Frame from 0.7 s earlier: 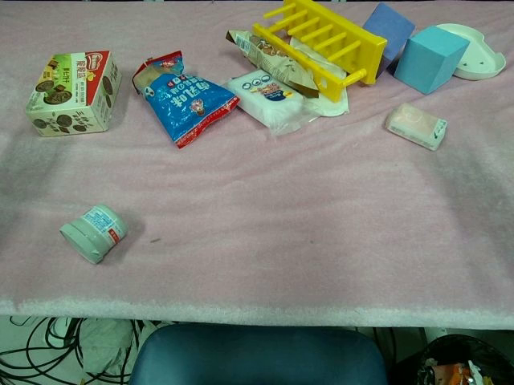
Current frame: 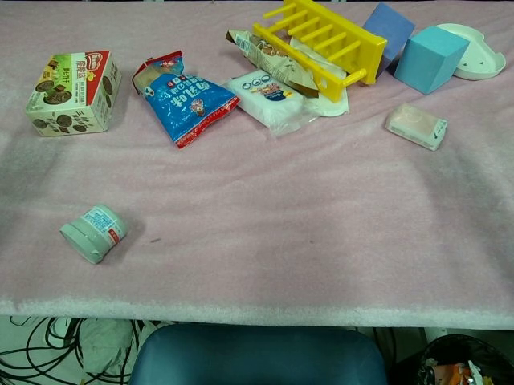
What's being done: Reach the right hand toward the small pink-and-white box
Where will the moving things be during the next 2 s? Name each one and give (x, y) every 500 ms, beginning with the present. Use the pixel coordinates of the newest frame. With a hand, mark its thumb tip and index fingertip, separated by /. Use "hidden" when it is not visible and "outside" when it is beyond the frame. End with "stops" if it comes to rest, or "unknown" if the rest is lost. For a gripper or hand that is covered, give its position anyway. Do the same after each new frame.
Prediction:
small pink-and-white box: (416, 126) (416, 126) (416, 126) (416, 126) (427, 128)
five-fingered robot hand: outside (442, 140)/(439, 33) (379, 141)/(375, 74) (381, 130)/(379, 89) (403, 126)/(406, 105)

